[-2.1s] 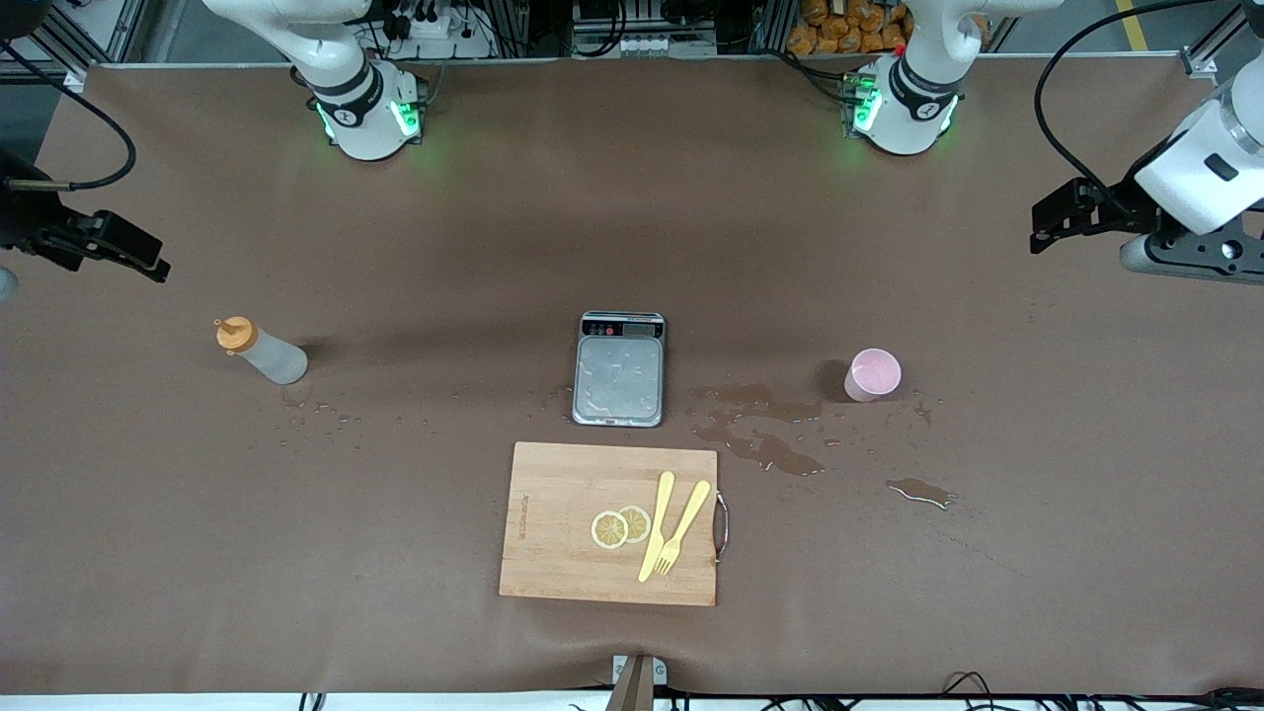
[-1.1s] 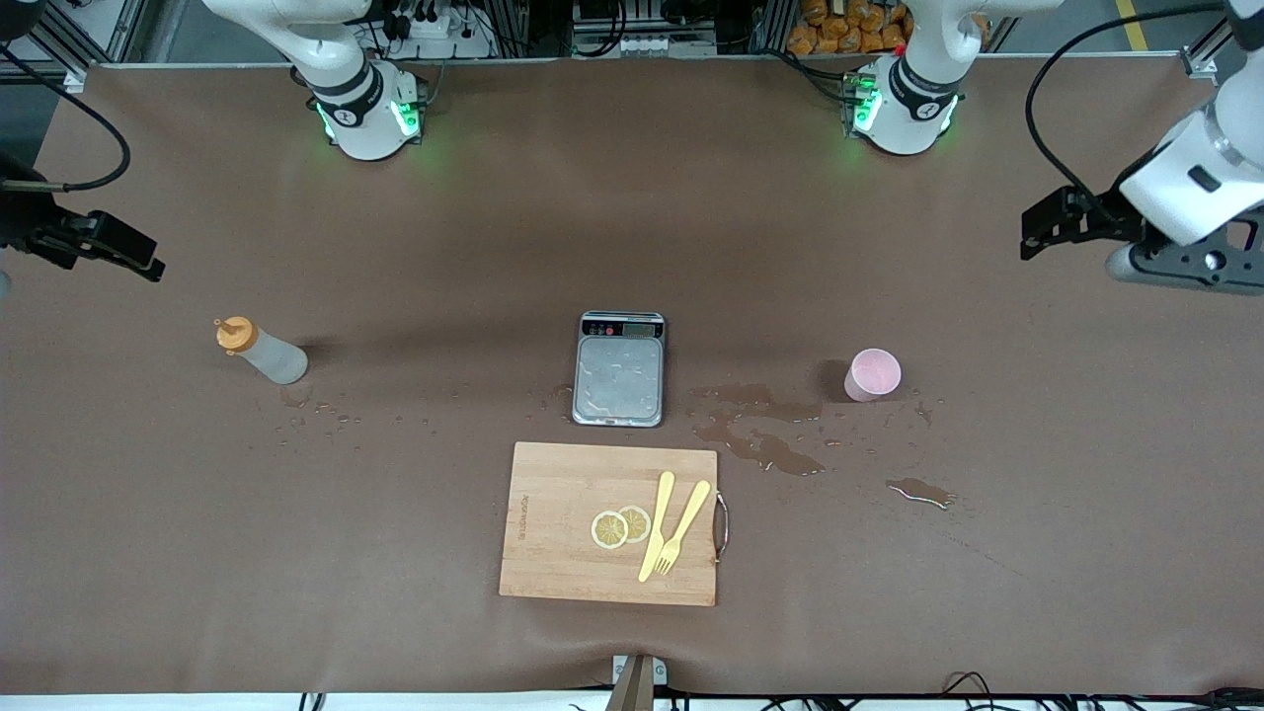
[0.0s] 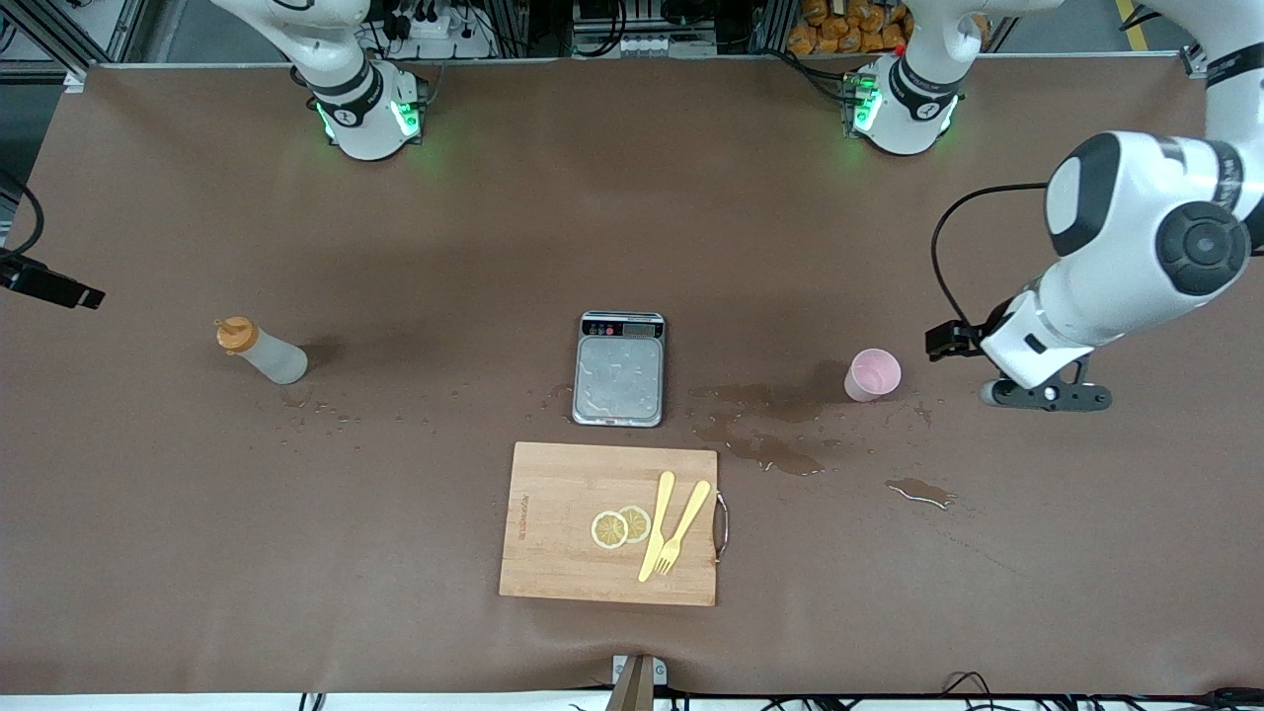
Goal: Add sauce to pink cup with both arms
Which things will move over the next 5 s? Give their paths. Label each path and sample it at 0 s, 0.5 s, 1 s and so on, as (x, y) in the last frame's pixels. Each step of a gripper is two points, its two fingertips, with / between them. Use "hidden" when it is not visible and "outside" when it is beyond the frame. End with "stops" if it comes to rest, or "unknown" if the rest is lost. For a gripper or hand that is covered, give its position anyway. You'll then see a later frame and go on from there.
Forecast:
pink cup: (873, 373) (873, 373) (873, 373) (873, 373) (872, 374) (870, 376) (866, 377) (861, 379) (783, 362) (699, 344) (635, 353)
robot's left gripper: (934, 354)/(999, 358) (905, 349)/(964, 353) (875, 363)/(931, 367) (874, 361)/(928, 365) (875, 368)/(928, 371) (867, 374)/(914, 376) (879, 378)/(886, 378) (883, 383)/(885, 383) (826, 364)/(829, 364) (720, 341)/(722, 341) (651, 350)/(653, 349)
robot's right gripper: (35, 270)/(98, 300) (70, 255)/(108, 303) (82, 270)/(101, 321) (110, 289)/(115, 341) (155, 311)/(153, 363) (194, 325)/(189, 376) (225, 334)/(220, 384) (239, 334)/(235, 383) (257, 335)/(255, 383) (271, 337)/(273, 384) (277, 346)/(278, 374)

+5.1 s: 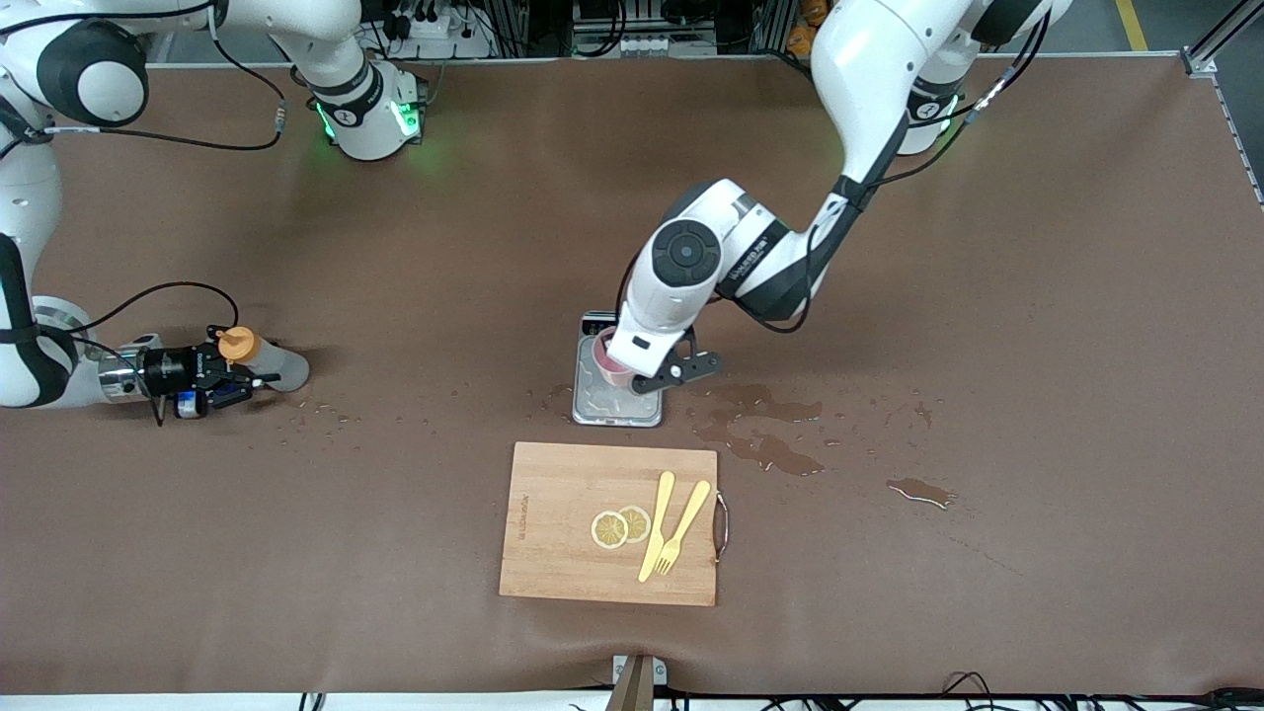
sauce bottle with orange cap: (267, 359) (267, 378) (267, 389) (267, 399) (295, 406) (332, 412) (386, 409) (447, 403) (486, 392) (514, 373) (526, 356)
pink cup: (618, 355) (593, 354) (598, 361) stops
robot's left gripper: (638, 351)/(640, 350) (611, 348)/(613, 347) (616, 364)/(626, 360) (606, 379)/(653, 363) (669, 376)/(729, 360) (808, 385)/(874, 374) (882, 350)/(953, 349) (990, 271)/(1068, 275) (1025, 240)/(1106, 243) (1048, 241)/(1132, 242) (1043, 244)/(1127, 246)
robot's right gripper: (277, 347)/(278, 374) (275, 367)/(277, 389) (265, 378)/(267, 401) (276, 385)/(279, 410) (298, 396)/(302, 421) (338, 395)/(342, 421) (385, 395)/(387, 421) (435, 385)/(434, 410) (463, 372)/(460, 397) (487, 358)/(483, 383) (495, 336)/(493, 360)

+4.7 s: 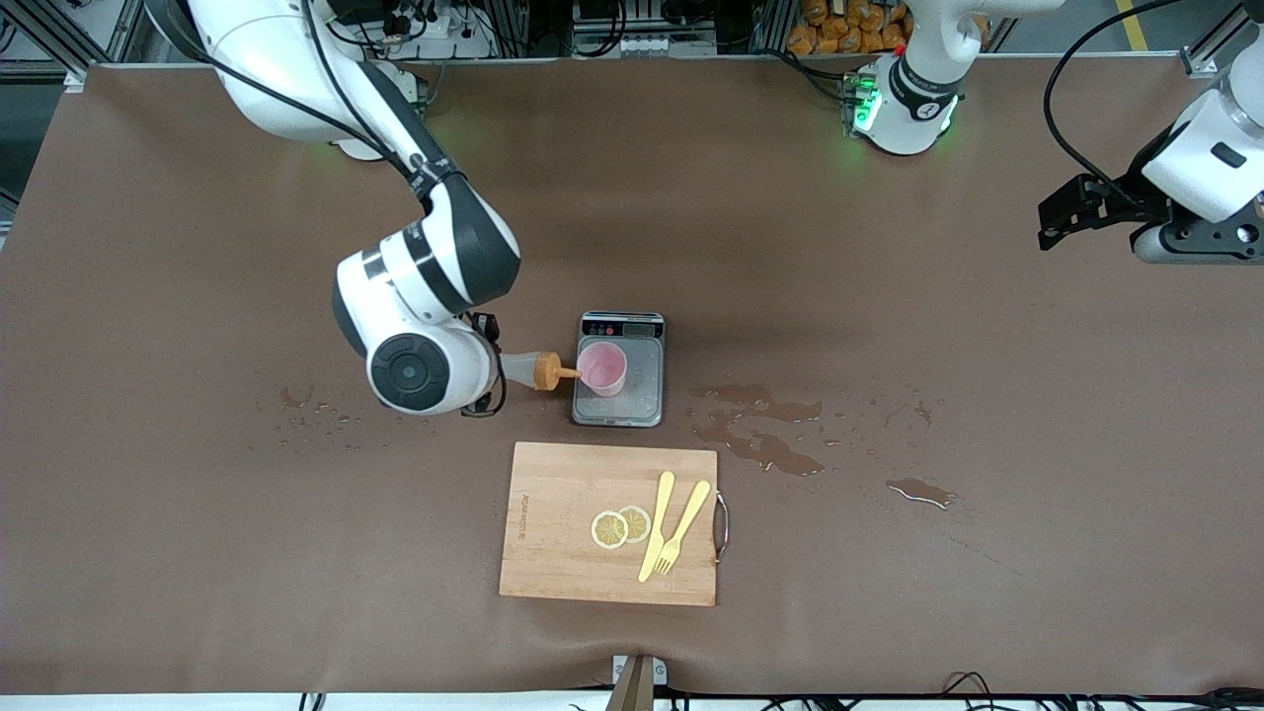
sauce bottle with orange cap: (521, 367) (527, 352) (515, 354) (514, 357) (515, 359) (511, 361) (485, 371) (444, 378) (371, 383) (311, 384) (286, 379)
robot's right gripper: (492, 351)/(489, 376) (494, 333)/(493, 357) (477, 336)/(475, 359) (472, 338)/(470, 361) (474, 339)/(471, 361) (472, 342)/(468, 364) (461, 353)/(457, 375) (420, 361)/(418, 385) (361, 366)/(362, 391) (309, 368)/(313, 394) (258, 361)/(263, 385)

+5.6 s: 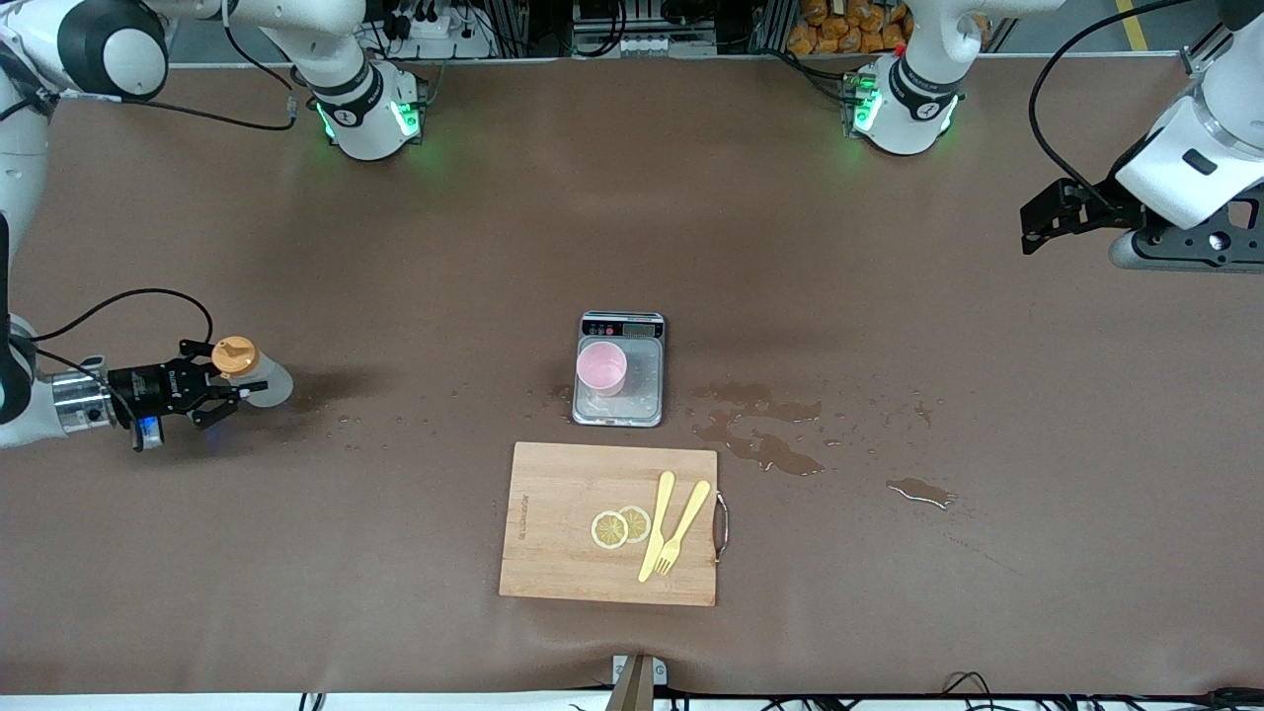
robot's right gripper: (262, 363)/(266, 382) (269, 362)/(273, 380) (275, 360)/(278, 378) (259, 351)/(266, 397) (209, 349)/(220, 397) (169, 330)/(190, 380) (164, 306)/(202, 354) (239, 294)/(292, 332) (159, 280)/(222, 305) (131, 272)/(195, 285) (125, 269)/(192, 279)

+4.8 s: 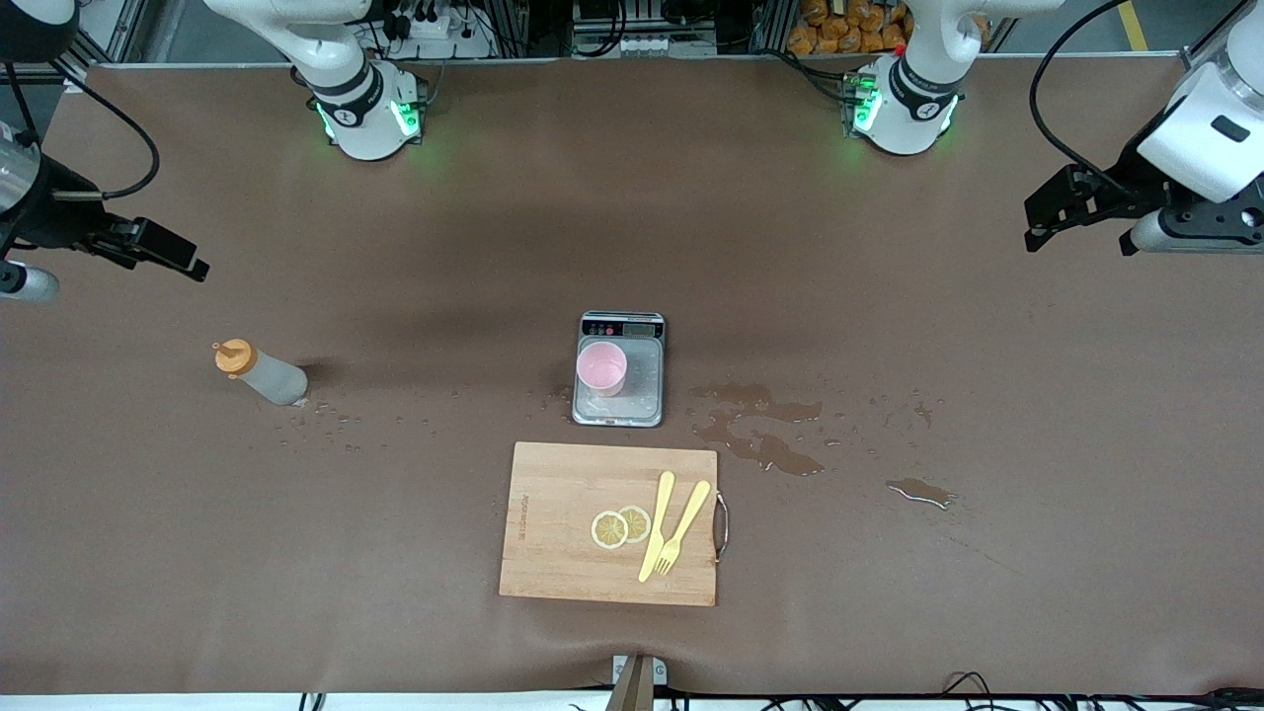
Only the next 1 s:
robot's right gripper: (139, 263)/(204, 274) (106, 273)/(174, 283) (96, 283)/(166, 293)

